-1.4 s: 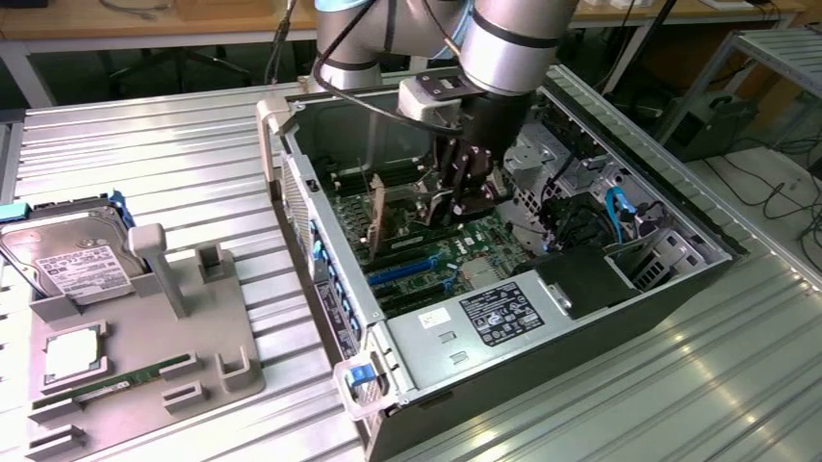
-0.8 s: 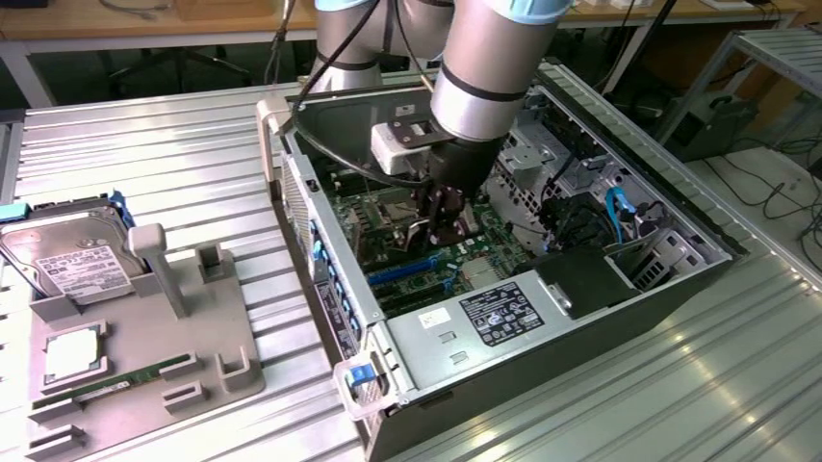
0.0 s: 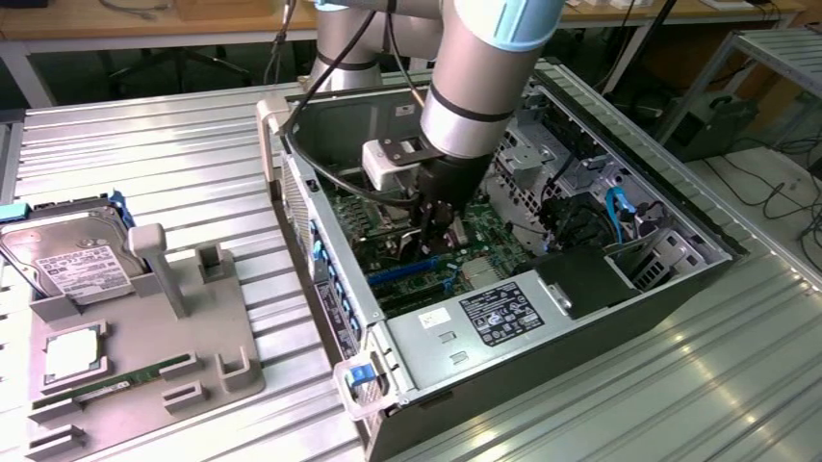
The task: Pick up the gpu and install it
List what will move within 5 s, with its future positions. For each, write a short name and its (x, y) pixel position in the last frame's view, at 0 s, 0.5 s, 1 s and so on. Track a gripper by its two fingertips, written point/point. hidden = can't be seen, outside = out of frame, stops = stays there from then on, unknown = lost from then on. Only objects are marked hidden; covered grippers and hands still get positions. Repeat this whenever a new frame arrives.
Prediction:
gripper: (414, 245)/(421, 256) (413, 248)/(419, 259) (411, 250)/(417, 261) (410, 251)/(416, 263) (408, 253)/(414, 264) (407, 254)/(413, 265) (407, 255)/(413, 266) stops

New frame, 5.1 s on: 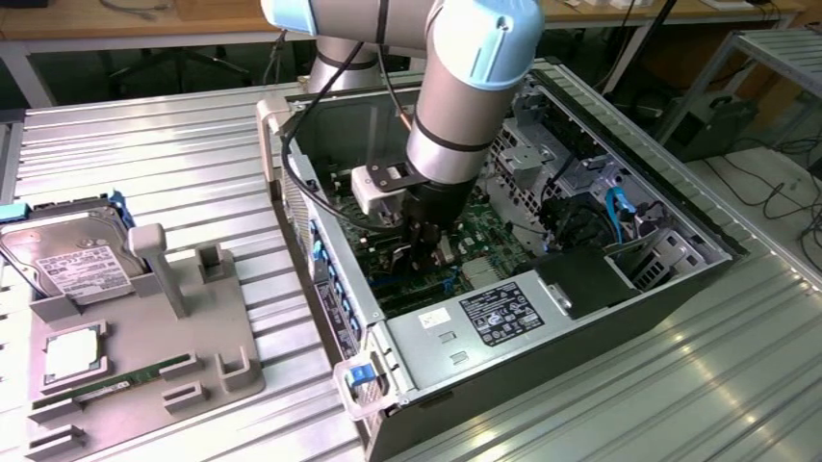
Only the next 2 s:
gripper: (405, 260)/(410, 272) (403, 253)/(414, 273) (406, 240)/(417, 260) (408, 227)/(419, 247) (411, 224)/(420, 240)

